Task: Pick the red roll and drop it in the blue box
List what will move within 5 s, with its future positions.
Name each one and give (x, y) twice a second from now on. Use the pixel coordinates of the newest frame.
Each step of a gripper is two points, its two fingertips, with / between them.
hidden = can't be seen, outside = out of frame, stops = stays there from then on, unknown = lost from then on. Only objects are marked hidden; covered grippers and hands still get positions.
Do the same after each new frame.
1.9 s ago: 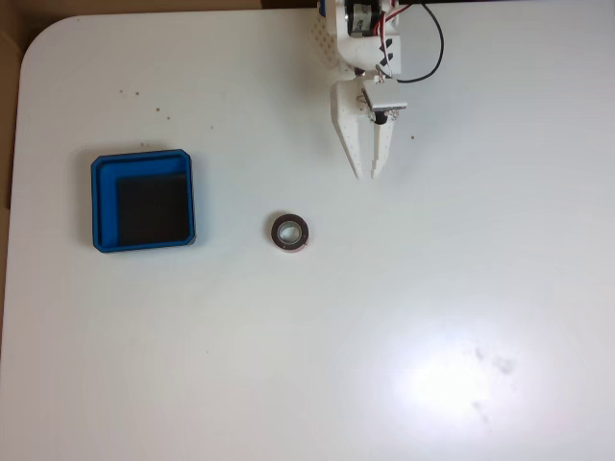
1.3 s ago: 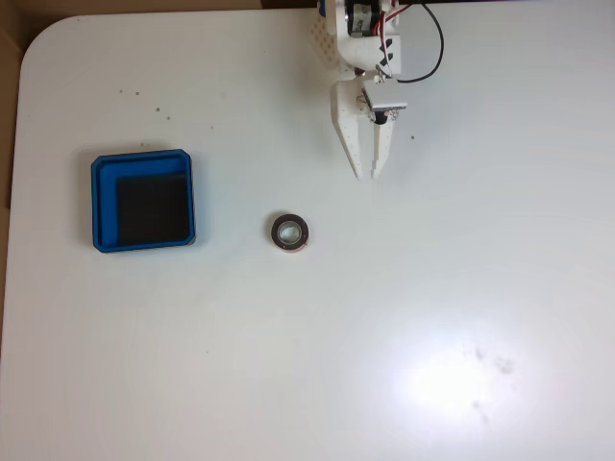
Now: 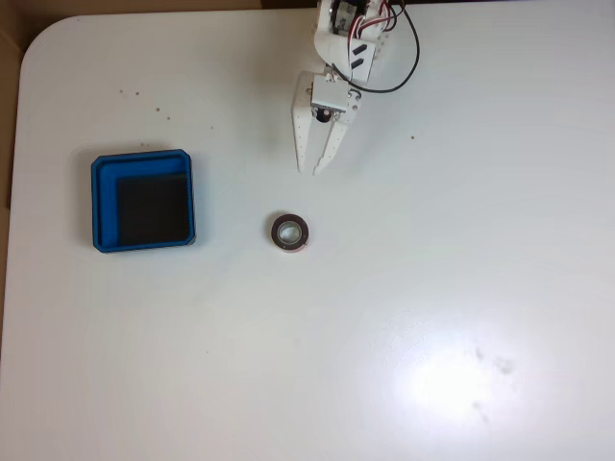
gripper: (301, 170)/(302, 170) (298, 192)/(298, 192) (293, 216)/(294, 217) (293, 221)/(294, 222) (290, 239)/(291, 240) (286, 236)/(303, 249) (287, 235)/(305, 245) (289, 233)/(307, 243) (289, 232)/(307, 242) (289, 231)/(292, 233) (289, 231)/(291, 232)

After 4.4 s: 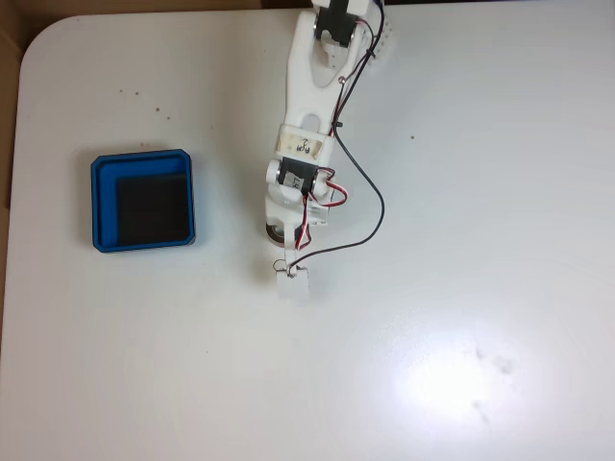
red tape roll: (284, 228) (283, 227) (280, 230) (216, 201) (170, 170) (160, 188) (155, 201) (167, 200) stops
gripper: (289, 231)/(293, 234) (289, 231)/(291, 232) (286, 234)/(288, 235) (225, 217)/(227, 218) (171, 177)/(171, 179) (138, 197)/(139, 199) (139, 199)/(144, 207) (132, 188)/(137, 197) (176, 136)/(183, 145) (263, 128)/(271, 134) (338, 156)/(348, 158)

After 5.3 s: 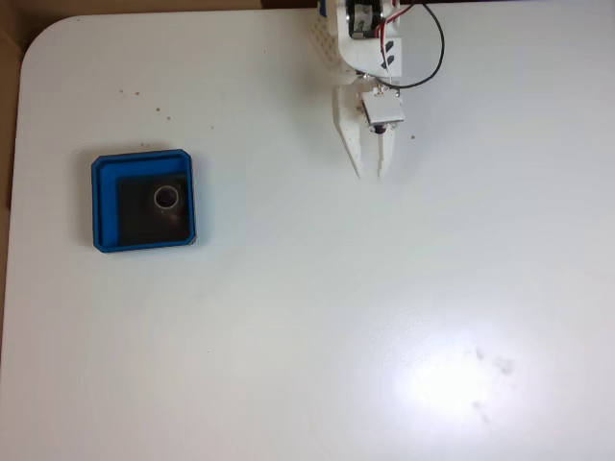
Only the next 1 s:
gripper: (365, 178)/(376, 177) (378, 176)/(380, 175) (378, 175)/(378, 175)

